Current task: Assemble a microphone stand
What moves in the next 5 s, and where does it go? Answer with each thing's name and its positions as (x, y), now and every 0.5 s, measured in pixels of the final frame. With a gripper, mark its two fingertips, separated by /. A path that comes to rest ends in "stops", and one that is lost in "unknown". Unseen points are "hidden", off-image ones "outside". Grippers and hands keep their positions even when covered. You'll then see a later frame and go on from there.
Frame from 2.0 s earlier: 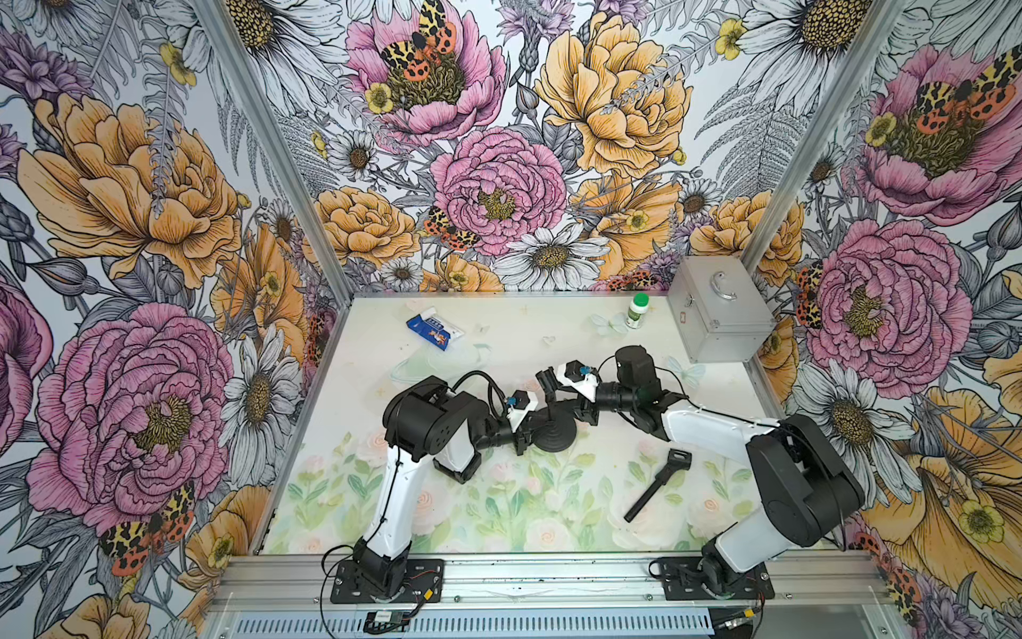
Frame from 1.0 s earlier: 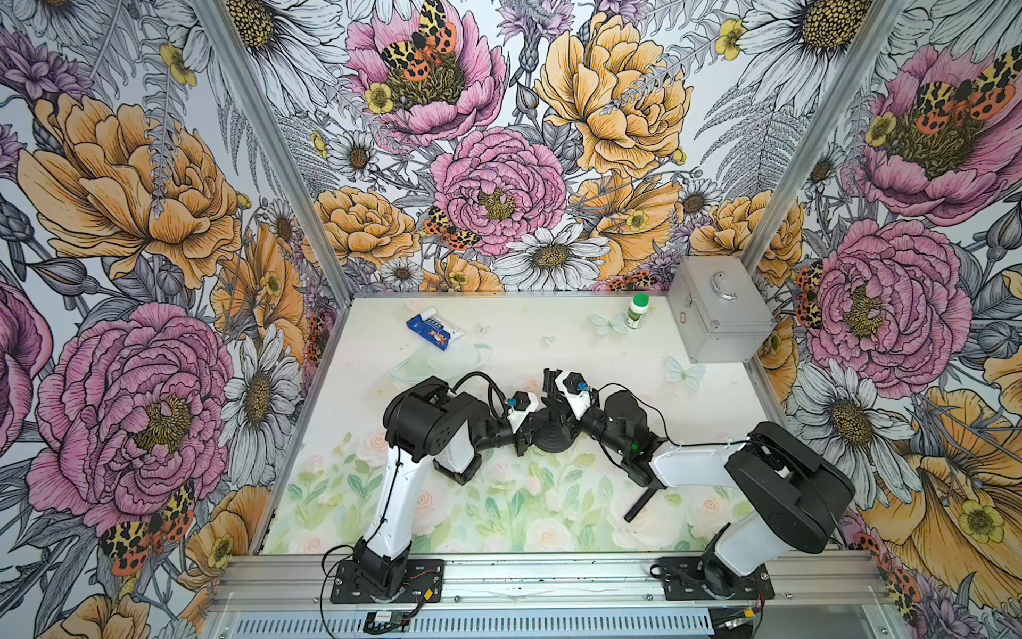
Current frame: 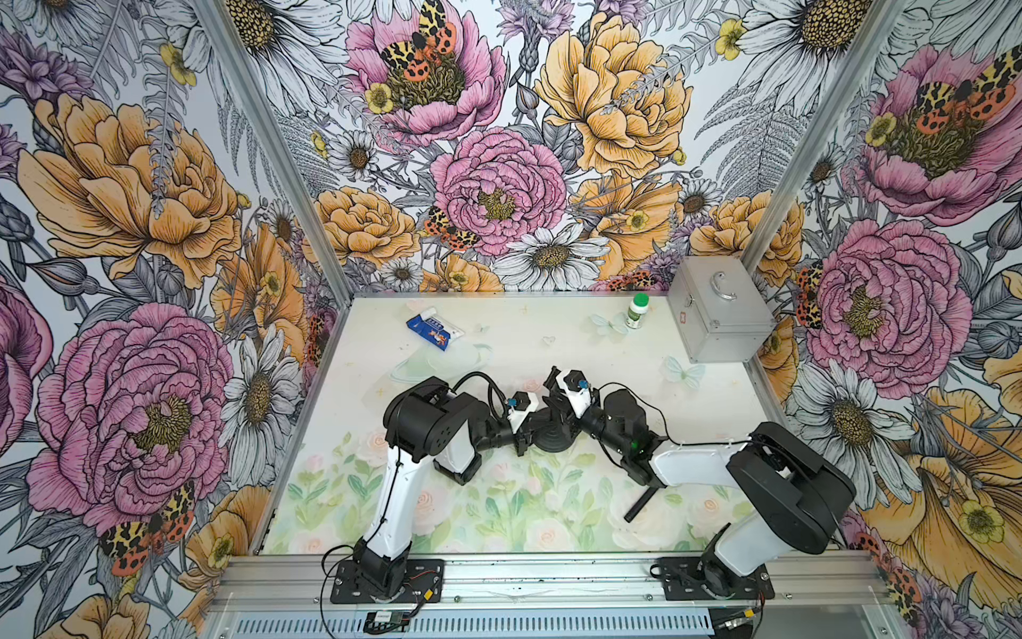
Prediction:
robot's right gripper: (546, 396)/(553, 390) (551, 405)/(558, 391) (547, 399)/(548, 392) (549, 394)/(555, 388) (550, 400)/(554, 390) (549, 401)/(551, 388) (550, 394)/(553, 387) (554, 391)/(562, 382) (558, 400)/(561, 389) (561, 412)/(568, 396) (590, 400)/(620, 372)

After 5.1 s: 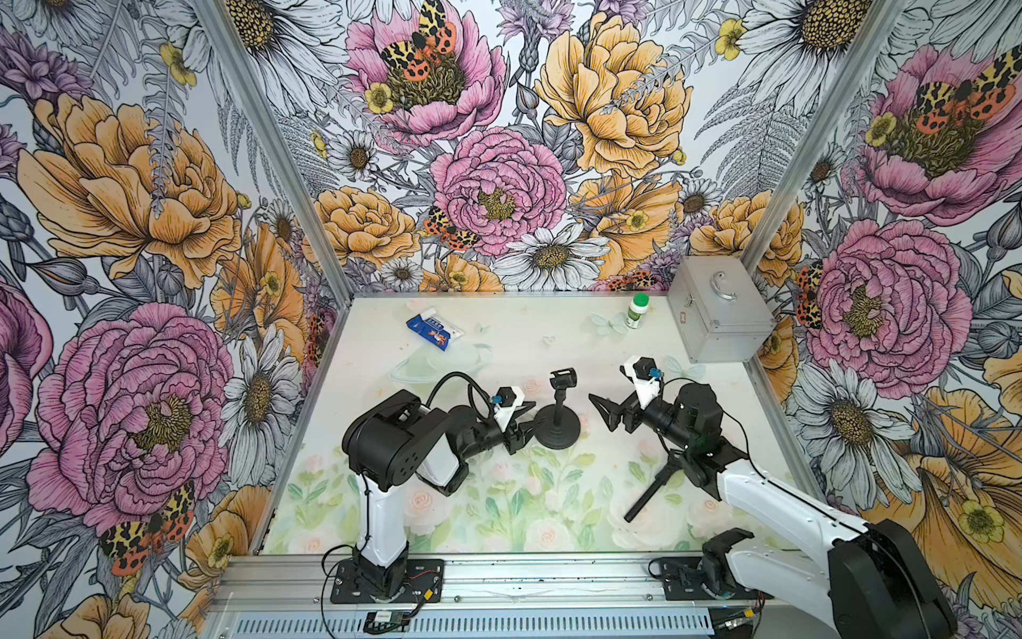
robot's left gripper: (536, 405)/(546, 420) (537, 390)/(560, 423) (526, 399)/(547, 431) (547, 409)/(563, 434) (567, 408)/(570, 413) stops
robot's right gripper: (590, 394)/(619, 369) (569, 415)/(588, 389) (553, 397)/(561, 378) (550, 393)/(554, 386) (554, 393)/(560, 387) (558, 405)/(571, 388) stops

